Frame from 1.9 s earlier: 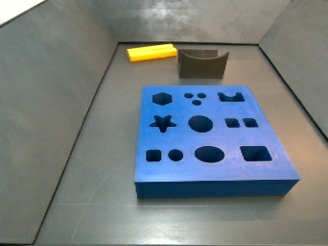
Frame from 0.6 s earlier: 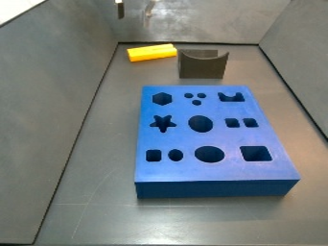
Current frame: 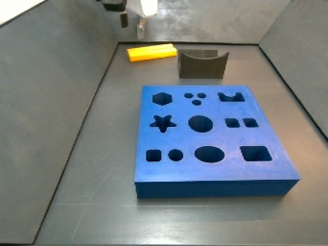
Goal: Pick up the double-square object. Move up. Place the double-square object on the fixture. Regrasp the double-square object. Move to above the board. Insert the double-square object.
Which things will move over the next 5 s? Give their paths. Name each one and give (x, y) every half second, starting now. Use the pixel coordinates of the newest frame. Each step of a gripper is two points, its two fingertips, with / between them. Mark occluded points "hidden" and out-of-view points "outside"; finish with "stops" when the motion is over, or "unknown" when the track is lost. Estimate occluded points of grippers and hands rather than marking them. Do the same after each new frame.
yellow double-square object: (152, 52) (152, 52) (152, 52) (152, 52) (152, 52) (152, 52) (152, 51) (152, 51) (153, 52) (153, 47) (153, 40)
gripper: (141, 38)/(126, 28) (143, 45)/(133, 34) (142, 50)/(137, 38) (148, 54)/(146, 41) (151, 60)/(151, 47) (144, 60)/(143, 47) (145, 60)/(141, 48) (144, 57)/(142, 51) (144, 57)/(143, 51) (145, 55)/(143, 49) (145, 46)/(144, 40)

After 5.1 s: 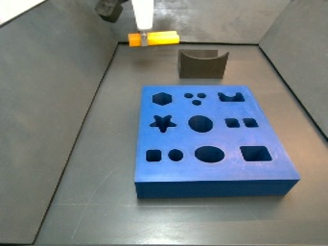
yellow double-square object: (153, 39) (154, 30) (154, 21) (154, 12) (153, 2) hidden hidden hidden (182, 2) (188, 3) (194, 6)
gripper: (145, 44)/(144, 39) (146, 36)/(144, 31) (145, 27)/(144, 22) (145, 17)/(143, 13) (144, 4)/(142, 1) outside outside outside (189, 0)/(173, 1) (199, 5)/(182, 7) (205, 5)/(189, 7)

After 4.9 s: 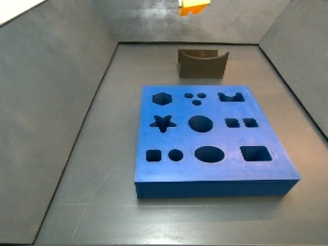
yellow double-square object: (193, 5) (198, 9) (200, 17) (202, 26) (203, 41) (204, 51) stops
gripper: (204, 5)/(188, 7) (210, 6)/(194, 7) (217, 7)/(201, 8) (211, 28)/(196, 28) (212, 43)/(197, 42) (220, 44)/(193, 43) (227, 29)/(193, 28) (231, 7)/(195, 7) outside outside outside

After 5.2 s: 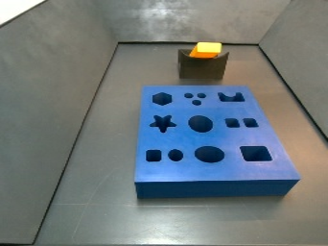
yellow double-square object: (204, 53) (204, 53) (204, 53) (204, 53) (204, 53) (204, 53) (204, 53) (205, 45) (206, 26) (204, 10) (199, 1)
gripper: outside outside outside outside (231, 6)/(195, 5) (227, 29)/(193, 29) (224, 46)/(192, 47) (215, 43)/(201, 44) (217, 21)/(201, 23) outside outside

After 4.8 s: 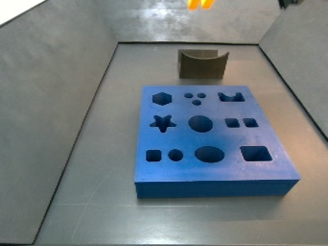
yellow double-square object: (203, 1) (192, 1) (181, 1) (166, 2) (158, 4) (162, 5) (182, 6) (198, 7) (216, 9) (231, 13) (241, 18)

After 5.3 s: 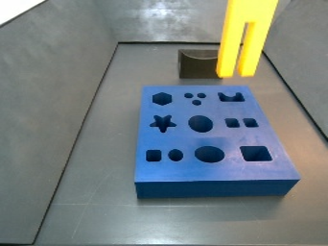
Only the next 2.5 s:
yellow double-square object: (248, 22) (256, 40) (262, 54) (265, 68) (260, 77) (254, 81)
gripper: outside (275, 8)/(247, 10) (279, 30)/(252, 32) (286, 40)/(260, 42) (274, 58)/(250, 59) (268, 60)/(244, 62)

